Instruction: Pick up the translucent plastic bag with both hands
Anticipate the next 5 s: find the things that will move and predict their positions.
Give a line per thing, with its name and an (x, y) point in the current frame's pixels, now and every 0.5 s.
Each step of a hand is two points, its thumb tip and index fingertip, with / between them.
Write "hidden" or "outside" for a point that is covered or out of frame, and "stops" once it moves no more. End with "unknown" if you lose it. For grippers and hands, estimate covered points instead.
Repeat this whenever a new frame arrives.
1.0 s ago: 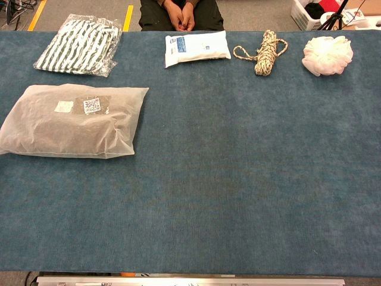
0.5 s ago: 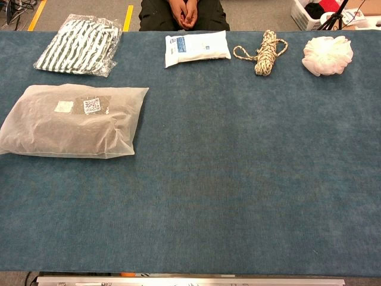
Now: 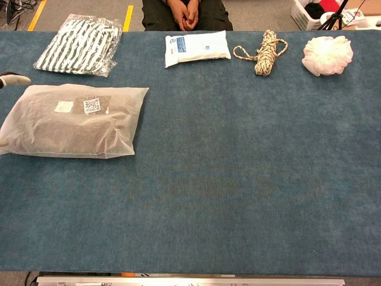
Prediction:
translucent plastic bag with brown contents: (73, 122) (73, 122) (72, 122) (72, 121) (76, 119) (76, 111) (85, 94) (104, 76) (117, 69) (106, 73) (123, 85)
left robot hand: (7, 142)/(30, 81) (32, 141)/(53, 90) (35, 144)/(55, 99) (42, 137)/(52, 103) (50, 123)/(43, 103) (51, 104)/(43, 83) (59, 80)/(52, 55) (74, 58)/(68, 31) (89, 49)/(85, 23) (90, 51)/(89, 24) (71, 69)/(108, 43)
right robot hand: outside outside outside outside outside outside (354, 86)/(336, 0) (285, 104)/(257, 10) (226, 105)/(191, 18) (183, 88)/(143, 26) (202, 76)/(180, 30)
human hand on the left: (188, 17)/(185, 29) (190, 18)/(191, 29) (188, 18)/(188, 29) (181, 18)/(180, 29) (172, 18)/(171, 29) (176, 18)/(176, 30) (187, 17)/(186, 29) (196, 15)/(198, 27) (190, 17)/(191, 29) (176, 14)/(174, 24) (177, 17)/(176, 29)
human hand on the right: (190, 18)/(188, 27) (193, 18)/(193, 28) (190, 18)/(190, 28) (183, 18)/(183, 28) (175, 19)/(174, 29) (179, 19)/(178, 29) (189, 18)/(189, 28) (198, 16)/(199, 26) (192, 17)/(193, 27) (179, 14)/(178, 24) (180, 18)/(179, 28)

